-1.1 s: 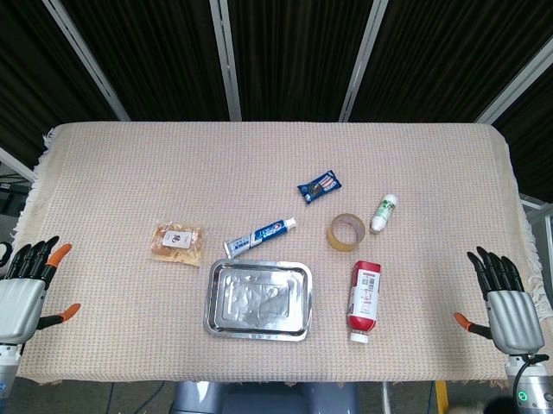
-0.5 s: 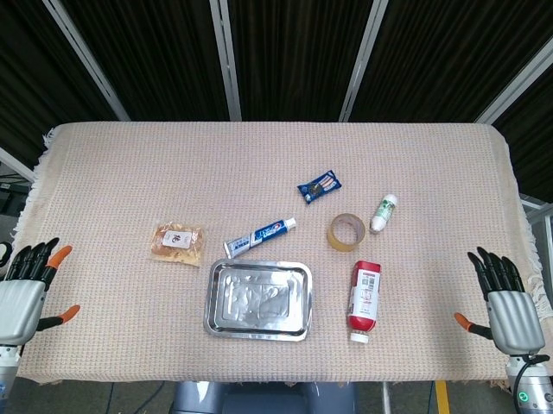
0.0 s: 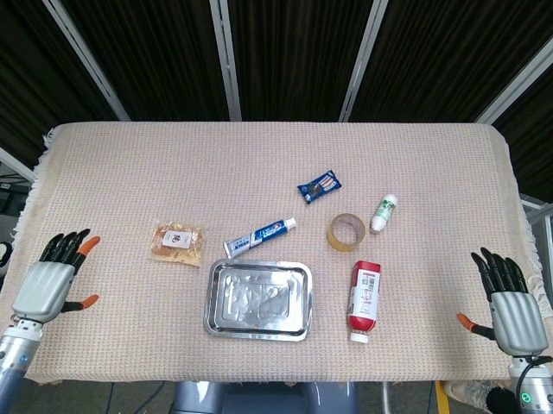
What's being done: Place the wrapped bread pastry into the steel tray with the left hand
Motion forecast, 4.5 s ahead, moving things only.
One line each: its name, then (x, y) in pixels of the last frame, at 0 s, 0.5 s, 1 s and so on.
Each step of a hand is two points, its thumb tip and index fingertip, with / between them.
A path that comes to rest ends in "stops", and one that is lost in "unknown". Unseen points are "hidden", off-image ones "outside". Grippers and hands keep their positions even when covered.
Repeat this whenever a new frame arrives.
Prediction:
wrapped bread pastry: (178, 243) (178, 243) (178, 243) (181, 243) (180, 246) (182, 242) (213, 262) (261, 293) (280, 302) (280, 302)
left hand: (98, 297)/(98, 238) (133, 274)/(145, 224) (168, 253)/(178, 213) (181, 261)/(195, 221) (179, 268)/(193, 229) (188, 254)/(191, 229) (215, 276)/(224, 249) (252, 303)/(273, 262) (229, 292)/(243, 230) (157, 273)/(156, 214)
right hand: (458, 315)/(472, 253) (459, 317)/(473, 255) (463, 317)/(478, 256) (467, 317)/(482, 257) (463, 317)/(479, 256) (465, 318)/(481, 257) (464, 317)/(480, 256) (463, 318)/(478, 256) (465, 317)/(480, 255) (461, 313)/(476, 252)

